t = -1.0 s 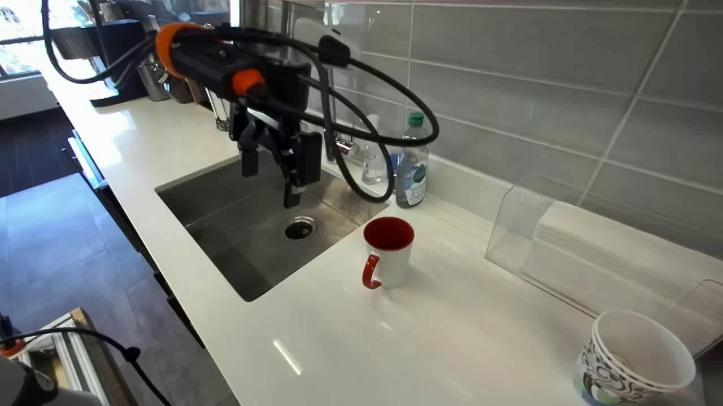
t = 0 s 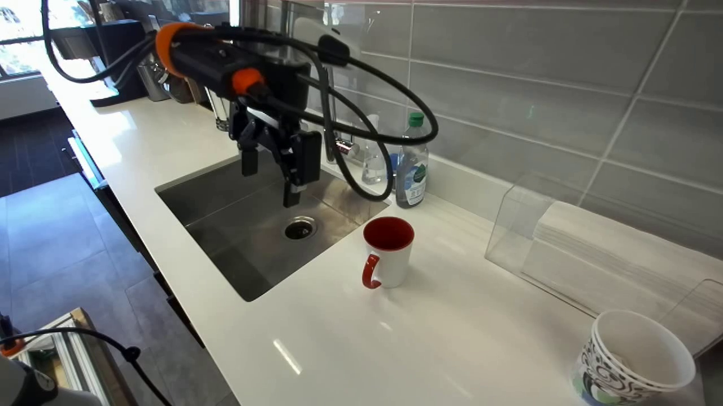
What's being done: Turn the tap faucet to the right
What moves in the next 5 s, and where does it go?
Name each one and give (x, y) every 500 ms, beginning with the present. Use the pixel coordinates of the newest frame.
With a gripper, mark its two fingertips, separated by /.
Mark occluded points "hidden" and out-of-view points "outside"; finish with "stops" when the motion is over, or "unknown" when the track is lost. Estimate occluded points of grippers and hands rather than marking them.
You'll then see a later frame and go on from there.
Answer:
black robot gripper: (250, 174)/(290, 205) (222, 122)/(254, 142) (194, 57)/(214, 71) (202, 10)/(224, 21) (212, 7)/(235, 18) (220, 14)/(243, 25) (228, 21)/(252, 33) (233, 37)/(256, 49) (238, 53)/(261, 65) (244, 58)/(266, 71) (250, 63)/(273, 77)

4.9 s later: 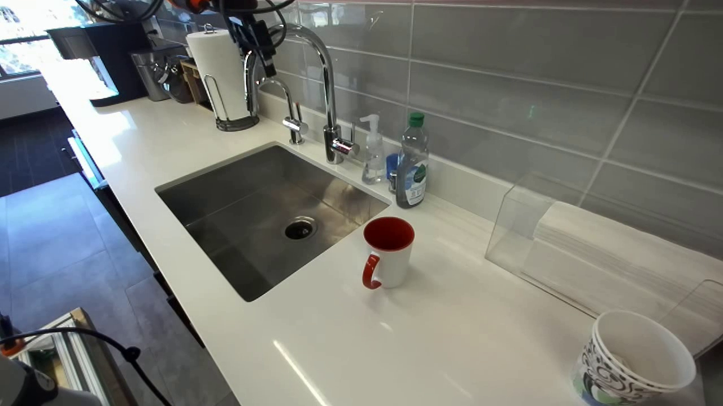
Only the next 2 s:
chrome gooseneck faucet: (304, 82) (310, 85) (317, 87) stops
black robot gripper: (249, 62)/(271, 76) (261, 69)/(282, 83) (278, 73)/(299, 87) (261, 64)/(283, 78) (215, 44)/(251, 55)

